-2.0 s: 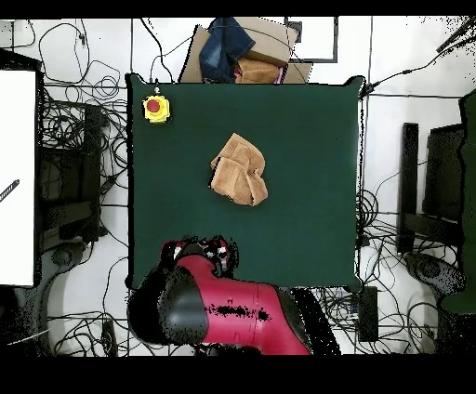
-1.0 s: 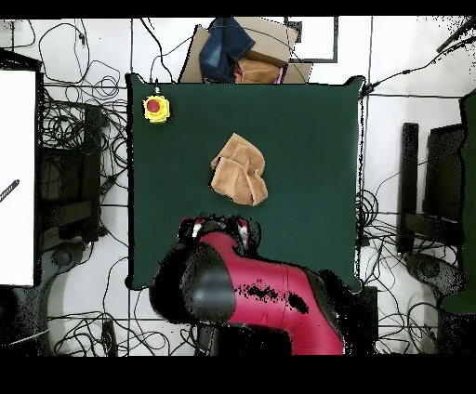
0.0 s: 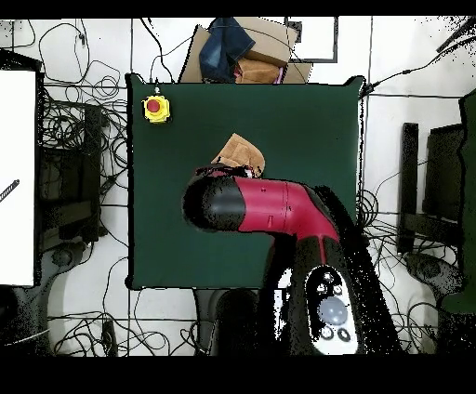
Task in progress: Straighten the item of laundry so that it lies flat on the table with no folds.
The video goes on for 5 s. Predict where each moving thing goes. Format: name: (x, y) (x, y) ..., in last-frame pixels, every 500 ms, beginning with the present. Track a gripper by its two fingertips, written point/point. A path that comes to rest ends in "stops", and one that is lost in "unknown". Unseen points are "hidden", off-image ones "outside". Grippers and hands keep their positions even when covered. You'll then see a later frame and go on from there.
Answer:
gripper: (222, 172)/(238, 170) (212, 178)/(227, 175) (208, 160)/(223, 157) (215, 146)/(230, 143) (231, 150)/(246, 148) (239, 157)/(254, 156) (236, 150)/(250, 149) (229, 144)/(243, 142) (230, 147)/(244, 145) (238, 151)/(251, 149) (238, 152)/(251, 150)

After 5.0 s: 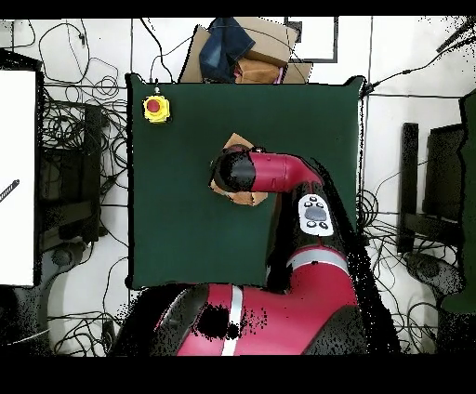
gripper: (238, 152)/(252, 150) (239, 154)/(253, 153) (246, 162)/(259, 160) (249, 168)/(262, 166) (244, 167)/(257, 164) (239, 169)/(252, 166) (242, 172)/(255, 169) (241, 175)/(253, 171) (239, 186)/(251, 183) (242, 188)/(254, 185) (245, 187)/(257, 184)

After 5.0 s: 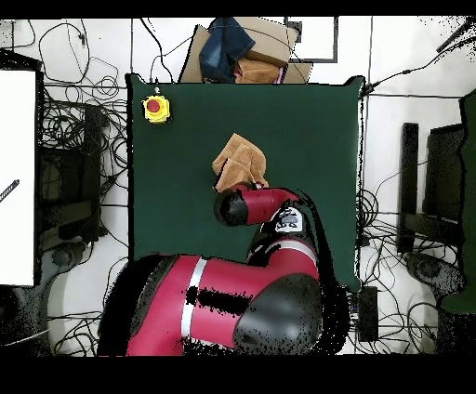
tan towel: (241, 170) (241, 170) (241, 170) (241, 170) (241, 170) (241, 170) (241, 170) (242, 171) (249, 177) (260, 191) (269, 195)
gripper: (245, 187)/(257, 184) (246, 187)/(258, 184) (247, 187)/(259, 184) (247, 187)/(259, 184) (247, 187)/(258, 184) (253, 186)/(253, 186) (254, 186)/(254, 186) (256, 181)/(256, 181) (260, 189)/(260, 189) (263, 200)/(263, 200) (268, 203)/(268, 203)

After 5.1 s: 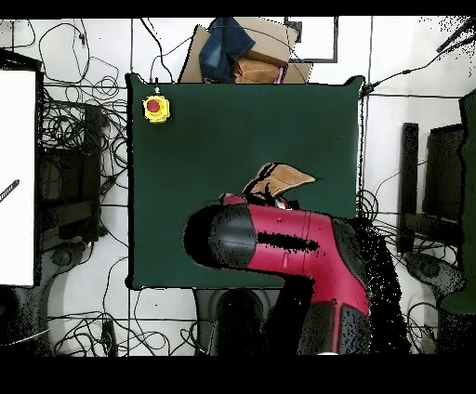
tan towel: (270, 195) (270, 193) (266, 193) (229, 195) (184, 204) (207, 199) (239, 194) (248, 192) (252, 192) (262, 194) (275, 197)
gripper: (269, 202)/(269, 202) (269, 202)/(269, 202) (265, 202)/(265, 202) (223, 203)/(223, 203) (182, 211)/(182, 211) (209, 203)/(209, 203) (237, 195)/(237, 195) (251, 194)/(251, 194) (253, 194)/(253, 194) (270, 194)/(270, 194) (304, 198)/(304, 198)

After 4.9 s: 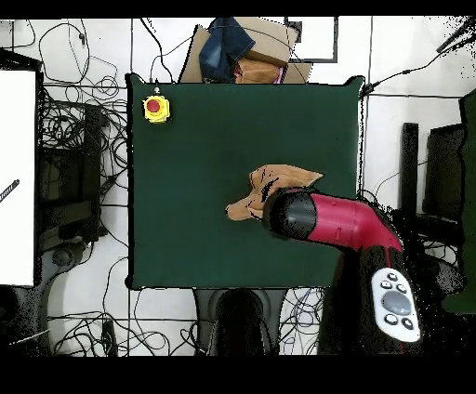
tan towel: (274, 195) (282, 204) (283, 205) (283, 205) (286, 207) (296, 215) (300, 219) stops
gripper: (300, 196)/(300, 196) (312, 207)/(312, 207) (299, 204)/(313, 205) (296, 201)/(311, 202) (306, 206)/(321, 207) (320, 232)/(338, 235) (317, 207)/(335, 209) (302, 184)/(319, 185) (289, 187)/(305, 187) (283, 183)/(298, 183) (282, 178)/(297, 178)

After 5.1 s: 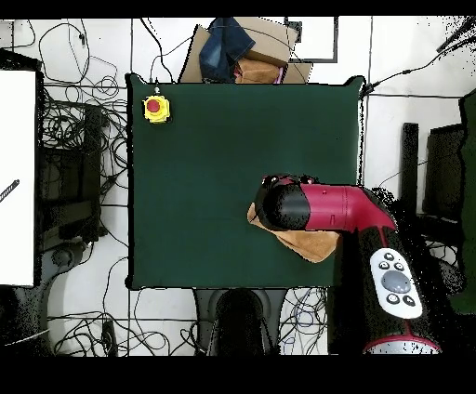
gripper: (283, 179)/(298, 178) (287, 177)/(303, 177) (283, 176)/(299, 176) (281, 191)/(295, 190) (281, 206)/(296, 205) (285, 207)/(299, 206) (289, 208)/(303, 206) (289, 210)/(303, 208) (290, 210)/(303, 208) (295, 214)/(309, 212) (298, 199)/(313, 197)

